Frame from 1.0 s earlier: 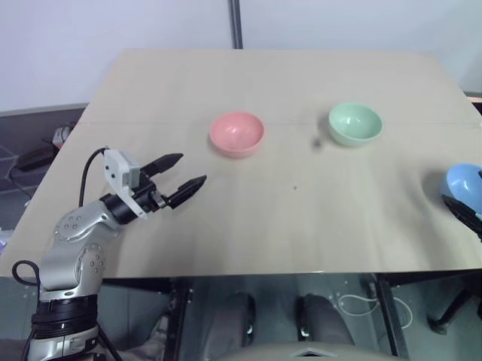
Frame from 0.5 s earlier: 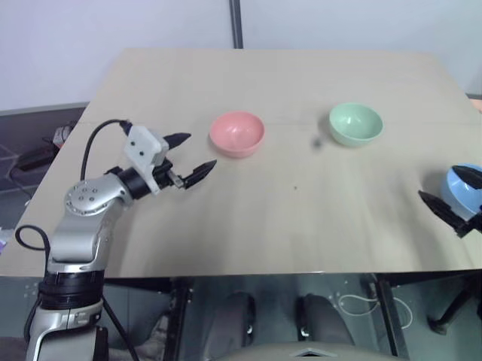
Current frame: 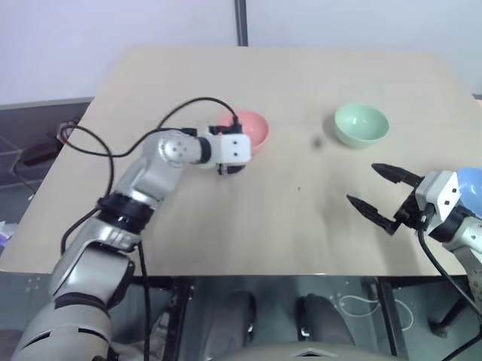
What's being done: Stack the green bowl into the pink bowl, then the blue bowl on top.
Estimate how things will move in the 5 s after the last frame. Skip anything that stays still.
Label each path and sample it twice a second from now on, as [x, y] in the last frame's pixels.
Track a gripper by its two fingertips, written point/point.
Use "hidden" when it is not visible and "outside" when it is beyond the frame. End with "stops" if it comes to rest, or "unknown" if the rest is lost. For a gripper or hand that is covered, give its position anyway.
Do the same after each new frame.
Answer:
pink bowl: [242, 133] [258, 127] [275, 145] [292, 162] [305, 176] [305, 176] [305, 176] [316, 174] stops
green bowl: [361, 125] [361, 125] [359, 124] [357, 123] [356, 122] [359, 106] [305, 170] [317, 167] stops
blue bowl: [475, 192] [475, 192] [474, 190] [473, 189] [471, 187] [471, 187] [471, 187] [477, 192] [418, 171] [358, 151] [313, 153]
left gripper: [233, 138]/[240, 163] [252, 140]/[249, 153] [245, 146]/[248, 167] [238, 151]/[248, 180] [230, 157]/[246, 191] [224, 150]/[244, 182] [229, 143]/[248, 175] [250, 141]/[264, 178] [247, 142]/[262, 178] [244, 143]/[259, 178] [240, 144]/[257, 179]
right gripper: [346, 196]/[371, 165] [352, 202]/[380, 172] [347, 184]/[371, 159] [341, 166]/[363, 145] [338, 149]/[353, 136] [337, 135]/[352, 127] [297, 193]/[304, 166] [368, 168]/[398, 141] [338, 165]/[362, 145] [308, 162]/[327, 149] [288, 174]/[296, 159]

